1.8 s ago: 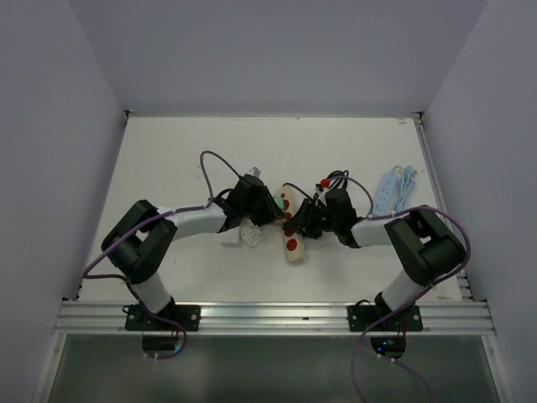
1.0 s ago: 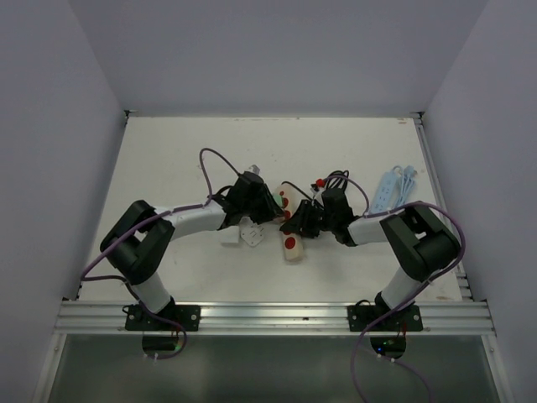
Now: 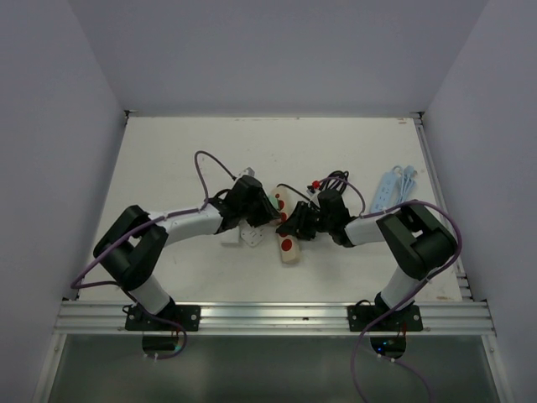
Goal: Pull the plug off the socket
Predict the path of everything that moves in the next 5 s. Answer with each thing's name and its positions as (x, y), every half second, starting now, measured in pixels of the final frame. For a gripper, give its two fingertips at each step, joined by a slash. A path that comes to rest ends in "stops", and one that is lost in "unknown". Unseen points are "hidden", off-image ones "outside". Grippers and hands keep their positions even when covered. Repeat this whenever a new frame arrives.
pink plug adapter: (274, 219) (270, 221) (242, 210) (214, 200) (206, 204) (209, 210) (209, 210) hidden (209, 210) (209, 210) hidden
robot's left gripper: (273, 218)/(279, 215) (268, 220)/(273, 216) (272, 204)/(277, 200) (225, 178)/(230, 174) (197, 213)/(205, 203) (192, 216)/(206, 200) (201, 197)/(222, 183) (245, 202)/(269, 195) (264, 206)/(285, 199) (276, 205)/(285, 201) (278, 206)/(284, 203)

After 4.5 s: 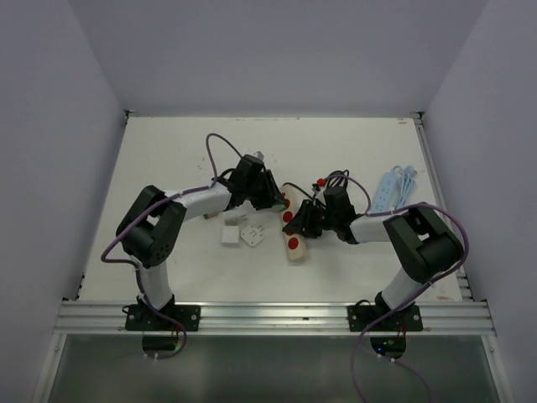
beige power strip with red sockets: (291, 224) (290, 229) (286, 239) (286, 239) (283, 239) (281, 240) (284, 241) stops
green plug adapter: (279, 204) (277, 208) (274, 218) (274, 218) (269, 220) (266, 221) (271, 221) (265, 200) (231, 187) (207, 214) (204, 231)
robot's left gripper: (276, 205)/(285, 201) (278, 207)/(284, 204) (275, 218)/(281, 216) (275, 218)/(281, 216) (268, 219)/(273, 216) (265, 221)/(271, 217) (271, 220)/(277, 217) (265, 205)/(270, 202) (241, 182)/(246, 178) (198, 221)/(202, 216) (205, 233)/(212, 223)
robot's right gripper: (286, 233)/(292, 235) (287, 234)/(293, 236) (283, 232)/(294, 236) (279, 234)/(285, 236) (276, 234)/(282, 236) (274, 235)/(280, 237) (278, 236)/(284, 238) stops

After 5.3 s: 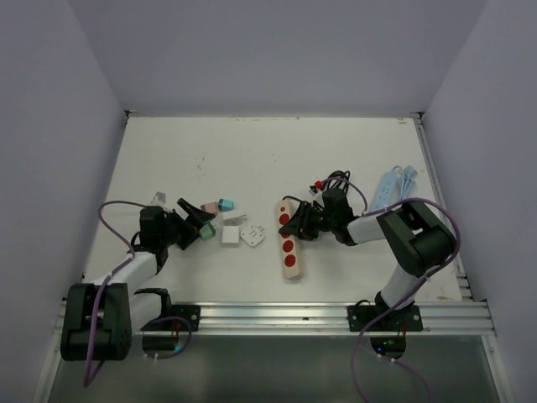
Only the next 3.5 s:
beige power strip with red sockets: (288, 239) (294, 229) (295, 212) stops
robot's left gripper: (199, 232)/(213, 216) (167, 211)/(190, 198) (153, 221)/(180, 209) (136, 202)/(168, 193) (90, 187)/(128, 175) (64, 186)/(106, 169) stops
robot's right gripper: (283, 233)/(288, 236) (287, 219)/(293, 221) (287, 198)/(305, 204) (313, 182)/(341, 187) (378, 167)/(414, 175) (449, 200)/(491, 209) (456, 203)/(499, 212) (454, 200)/(497, 209)

